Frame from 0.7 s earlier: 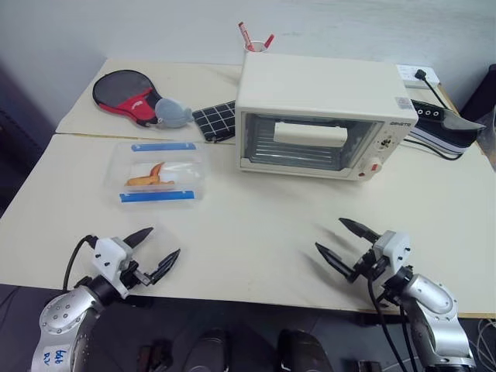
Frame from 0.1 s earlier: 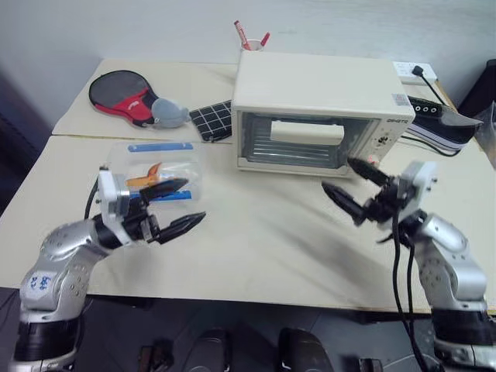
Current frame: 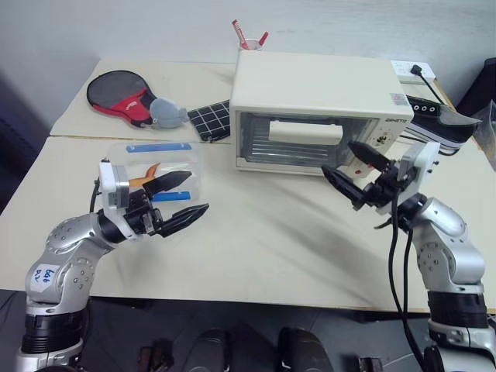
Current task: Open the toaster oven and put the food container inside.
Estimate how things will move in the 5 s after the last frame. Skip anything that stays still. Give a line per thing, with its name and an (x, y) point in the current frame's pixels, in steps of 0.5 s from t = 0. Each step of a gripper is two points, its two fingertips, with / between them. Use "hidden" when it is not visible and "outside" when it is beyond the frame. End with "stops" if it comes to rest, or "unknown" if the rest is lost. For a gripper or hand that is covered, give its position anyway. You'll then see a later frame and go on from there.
glass toaster oven door with white handle: (298, 143) (298, 165) (298, 180) (292, 194) (287, 201) (287, 200) (289, 201) (285, 200) stops
clear food container with blue clips: (151, 172) (151, 172) (150, 172) (151, 173) (148, 174) (148, 174) (150, 172) (144, 174) (140, 173) (165, 174) (270, 184)
left gripper: (191, 173)/(209, 205) (202, 163)/(216, 187) (222, 155)/(230, 167) (250, 184)/(253, 190) (228, 186)/(236, 199) (115, 182)/(140, 201) (43, 193)/(71, 195) (84, 181)/(94, 183) (108, 169)/(107, 172) (130, 164)/(129, 166) (227, 174)/(226, 177)
right gripper: (348, 143)/(322, 167) (335, 175)/(310, 204) (335, 198)/(309, 230) (374, 222)/(344, 251) (374, 218)/(345, 248) (325, 193)/(304, 230) (303, 198)/(285, 239) (306, 205)/(288, 244) (315, 210)/(296, 247) (333, 213)/(312, 250) (350, 219)/(325, 255)

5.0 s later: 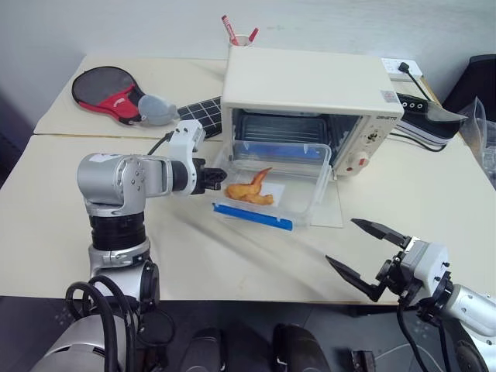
glass toaster oven door with white handle: (284, 199) (286, 200) (284, 199) (287, 199) (290, 199) (288, 199) (286, 199) (285, 199) (289, 182) (291, 155) (290, 139)
clear food container with blue clips: (270, 184) (275, 187) (273, 188) (279, 183) (292, 157) (293, 144) (290, 137) (289, 139) (288, 140) (287, 137) (286, 135)
left gripper: (227, 174)/(226, 177) (243, 166)/(242, 169) (206, 172)/(213, 181) (229, 197)/(230, 202) (255, 179)/(255, 181) (249, 170)/(249, 173) (237, 167)/(237, 170) (198, 184)/(203, 203) (181, 187)/(191, 216) (176, 191)/(189, 221) (176, 199)/(188, 231)
right gripper: (350, 219)/(325, 255) (360, 219)/(331, 252) (332, 239)/(315, 264) (299, 229)/(296, 235) (308, 197)/(307, 199) (326, 184)/(325, 187) (344, 177)/(343, 180) (356, 212)/(356, 214) (345, 198)/(344, 201) (344, 176)/(338, 188) (346, 171)/(335, 191)

